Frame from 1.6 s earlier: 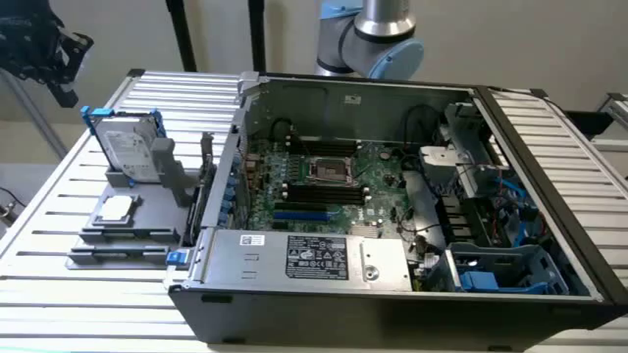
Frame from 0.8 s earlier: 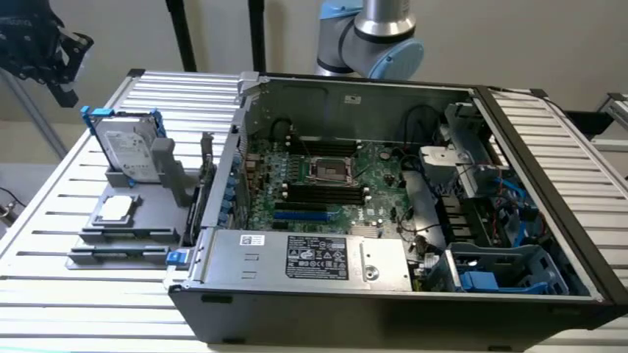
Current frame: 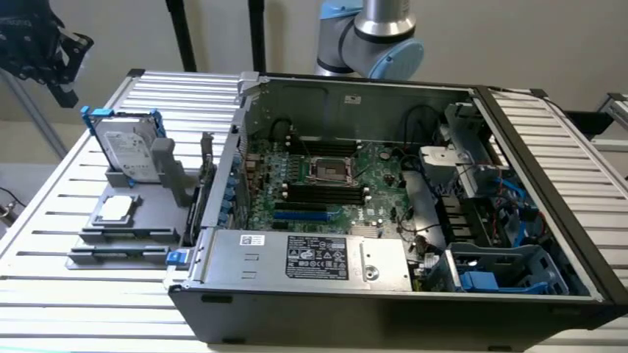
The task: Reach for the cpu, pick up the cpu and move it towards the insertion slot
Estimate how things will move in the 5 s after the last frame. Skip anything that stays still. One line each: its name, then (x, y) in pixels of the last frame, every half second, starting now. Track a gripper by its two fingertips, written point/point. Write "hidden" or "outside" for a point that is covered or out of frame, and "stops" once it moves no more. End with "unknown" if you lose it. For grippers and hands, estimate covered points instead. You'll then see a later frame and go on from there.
gripper: (71, 104)/(71, 104) (71, 109)/(71, 109) (73, 118)/(72, 118) (75, 127)/(75, 127) (78, 132)/(78, 132) (80, 134)/(79, 134) (88, 136)/(72, 136) (96, 139)/(66, 139) (103, 143)/(63, 143) (106, 149)/(67, 148) (108, 155)/(69, 154)

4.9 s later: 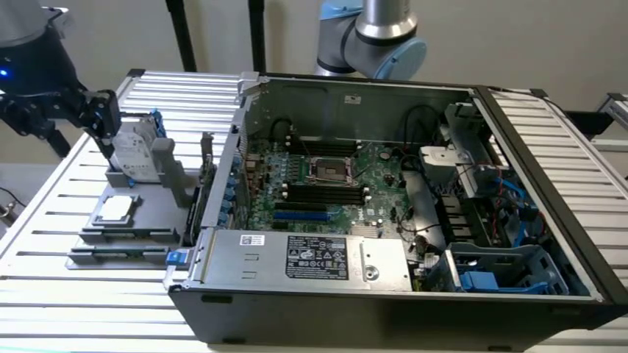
gripper: (108, 153)/(69, 153) (110, 159)/(71, 159) (112, 164)/(74, 164) (114, 169)/(77, 168) (116, 173)/(79, 172) (119, 177)/(82, 176) (121, 181)/(85, 181) (122, 185)/(87, 184) (123, 188)/(88, 188) (124, 192)/(89, 192) (125, 195)/(91, 195)

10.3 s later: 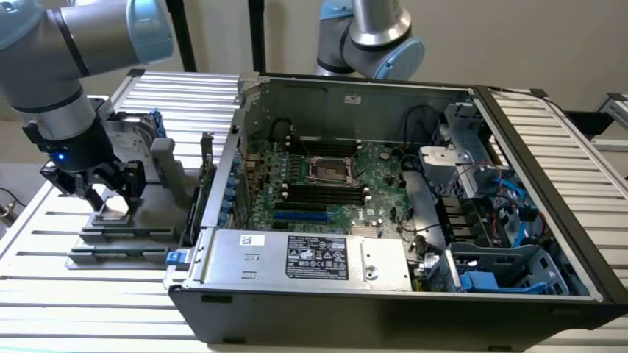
square silver CPU: (115, 209) (115, 209) (115, 209) (115, 209) (115, 209) (115, 209) (115, 208) (114, 206) (110, 199) (106, 191) (102, 182)
gripper: (134, 207)/(102, 206) (134, 207)/(102, 206) (133, 207)/(101, 206) (133, 207)/(101, 206) (133, 207)/(101, 206) (130, 207)/(103, 207) (130, 208)/(104, 207) (129, 206)/(103, 205) (125, 201)/(99, 200) (121, 193)/(94, 192) (118, 184)/(89, 183)

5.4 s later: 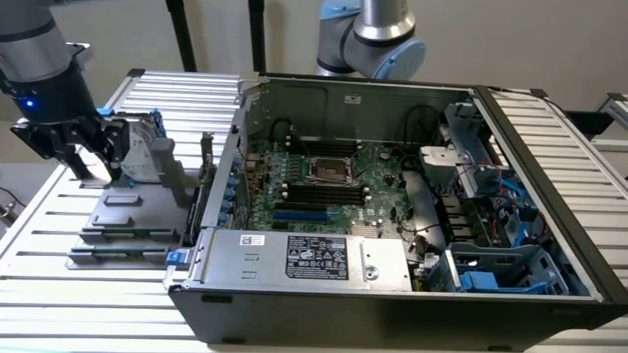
square silver CPU: (98, 176) (97, 164) (101, 154) (110, 143) (121, 133) (130, 126) (149, 123) (168, 121) (186, 119) (205, 119) (223, 119)
gripper: (116, 176)/(86, 175) (114, 166)/(84, 165) (119, 155)/(88, 154) (129, 144)/(97, 143) (140, 132)/(106, 131) (154, 125)/(119, 124) (170, 124)/(136, 122) (187, 122)/(153, 120) (205, 120)/(170, 119) (222, 120)/(188, 118) (240, 120)/(205, 118)

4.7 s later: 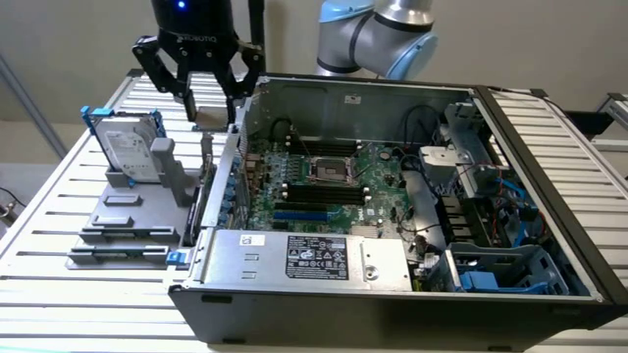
square silver CPU: (212, 119) (230, 119) (247, 119) (264, 119) (279, 118) (288, 115) (297, 111) (306, 106) (314, 102) (322, 102) (331, 103)
gripper: (229, 119)/(195, 118) (247, 120)/(212, 118) (264, 120)/(230, 119) (282, 120)/(248, 119) (295, 120)/(262, 119) (305, 118)/(272, 116) (314, 112)/(282, 111) (321, 107)/(290, 106) (328, 103)/(298, 102) (339, 102)/(309, 101) (348, 103)/(319, 102)

